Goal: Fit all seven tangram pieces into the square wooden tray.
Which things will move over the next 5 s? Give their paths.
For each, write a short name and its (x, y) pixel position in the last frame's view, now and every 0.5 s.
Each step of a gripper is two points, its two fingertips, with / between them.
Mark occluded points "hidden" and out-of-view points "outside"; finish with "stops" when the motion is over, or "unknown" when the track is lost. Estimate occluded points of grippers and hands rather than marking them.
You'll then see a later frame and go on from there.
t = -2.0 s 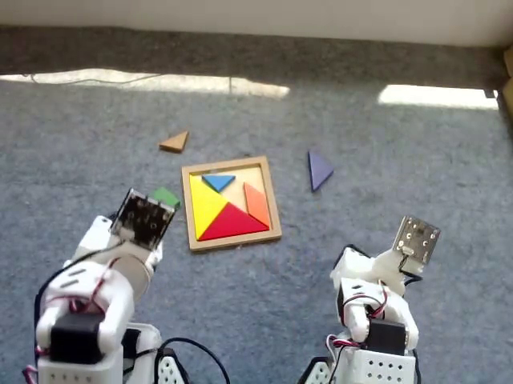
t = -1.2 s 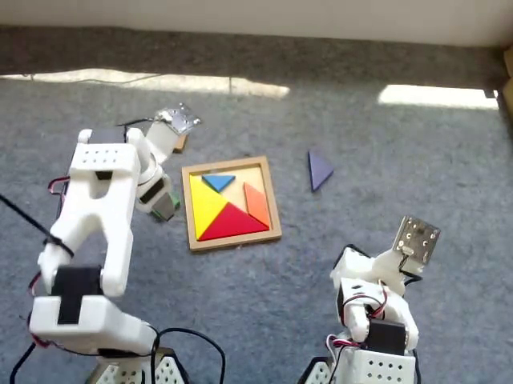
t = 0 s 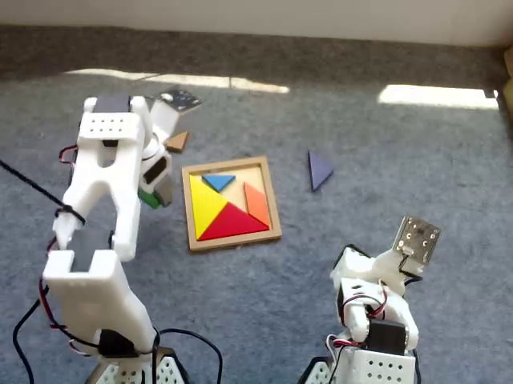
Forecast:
green square piece: (152, 194) (222, 190) hidden hidden hidden (235, 189) (232, 187) (230, 186) stops
small blue triangle: (218, 182) hidden hidden hidden hidden (209, 177) stops
left gripper: (147, 190)/(166, 206) (216, 186)/(235, 201) (226, 193)/(246, 208) (221, 186)/(238, 199) (212, 176)/(227, 186) (204, 166)/(215, 173) (207, 173)/(218, 180) (210, 180)/(221, 187) (191, 167)/(204, 174) (164, 146)/(180, 153) (166, 148)/(181, 158)

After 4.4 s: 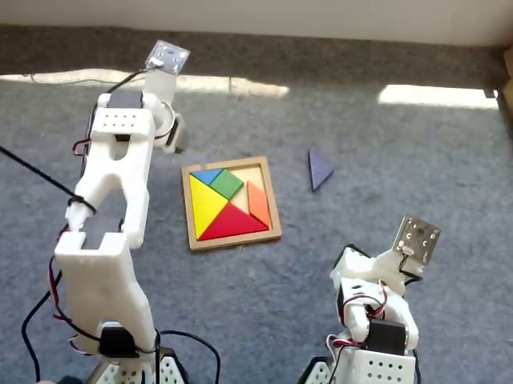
small brown triangle: hidden hidden hidden hidden hidden hidden hidden hidden (238, 215) (237, 206) (236, 198)
left gripper: (163, 146)/(180, 152) (166, 148)/(181, 157) (168, 150)/(182, 163) (171, 152)/(184, 168) (199, 164)/(209, 179) (233, 203)/(237, 221) (231, 216)/(235, 234) (224, 219)/(231, 234) (217, 217)/(226, 230) (210, 208)/(221, 220) (204, 202)/(215, 212)

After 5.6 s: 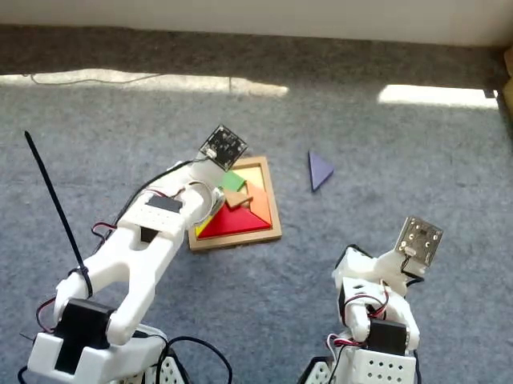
small brown triangle: (235, 198) (237, 201) (240, 206) (243, 211) (244, 214) (244, 214) (244, 214) (245, 212) (247, 206) (245, 202) (243, 200)
orange parallelogram: (258, 203) (257, 202) (257, 200) (256, 199) (256, 198) (256, 198) (256, 198) (256, 196) (256, 193) stops
left gripper: (212, 198)/(220, 203) (216, 194)/(224, 200) (221, 194)/(229, 199) (227, 193)/(235, 199) (223, 186)/(231, 191) (210, 185)/(218, 191) (218, 199)/(227, 206) (233, 220)/(242, 227) (232, 211)/(240, 218) (232, 203)/(241, 210) (237, 193)/(246, 199)

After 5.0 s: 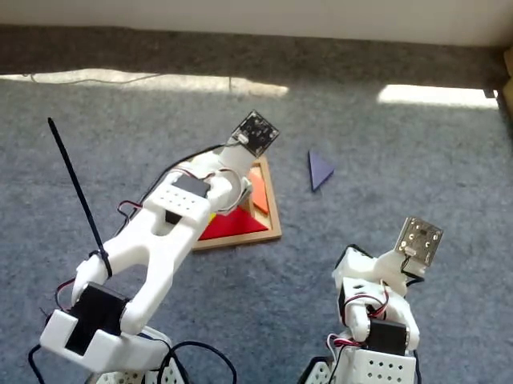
left gripper: (237, 193)/(246, 199) (241, 193)/(250, 199) (239, 202)/(248, 209) (236, 202)/(244, 207) (224, 190)/(232, 195) (251, 191)/(261, 195) (252, 198)/(261, 202) (254, 204)/(262, 209) (245, 204)/(254, 209) (196, 198)/(207, 201) (159, 220)/(170, 222)
right gripper: (353, 270)/(362, 274) (354, 270)/(363, 274) (354, 270)/(364, 274) (354, 270)/(364, 274) (354, 270)/(364, 274) (354, 270)/(364, 274) (354, 270)/(364, 274) (354, 270)/(364, 274) (354, 270)/(364, 274) (356, 269)/(366, 274) (358, 260)/(368, 264)

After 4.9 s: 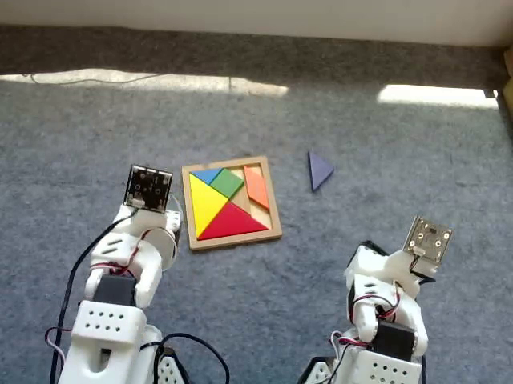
orange parallelogram: (256, 186) (256, 186) (256, 186) (257, 189) (257, 194) (257, 199) (257, 204) stops
left gripper: (160, 222)/(172, 223) (154, 214)/(166, 215) (150, 210)/(162, 210) stops
right gripper: (364, 266)/(374, 271) (333, 235)/(344, 236) (294, 210)/(306, 208) (261, 204)/(273, 199) (255, 212)/(271, 206) (267, 211)/(288, 204) (292, 203)/(318, 198) (296, 188)/(325, 184) (292, 180)/(322, 176) (295, 172)/(325, 169) (296, 173)/(325, 169)

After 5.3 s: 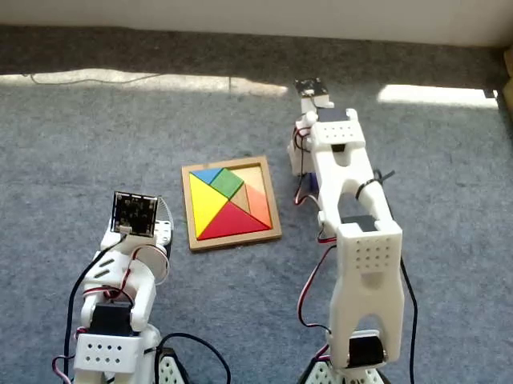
purple triangle: (317, 173) (316, 175) (316, 174) (318, 174) (311, 172) (298, 168) (285, 165) (277, 172) hidden hidden hidden
right gripper: (297, 175)/(324, 170) (299, 182)/(323, 175) (300, 178)/(324, 171) (302, 175)/(326, 170) (295, 173)/(319, 167) (283, 170)/(307, 164) (270, 168)/(294, 160) (261, 176)/(285, 166) (256, 186)/(279, 174) (251, 195)/(273, 182) (245, 205)/(267, 190)

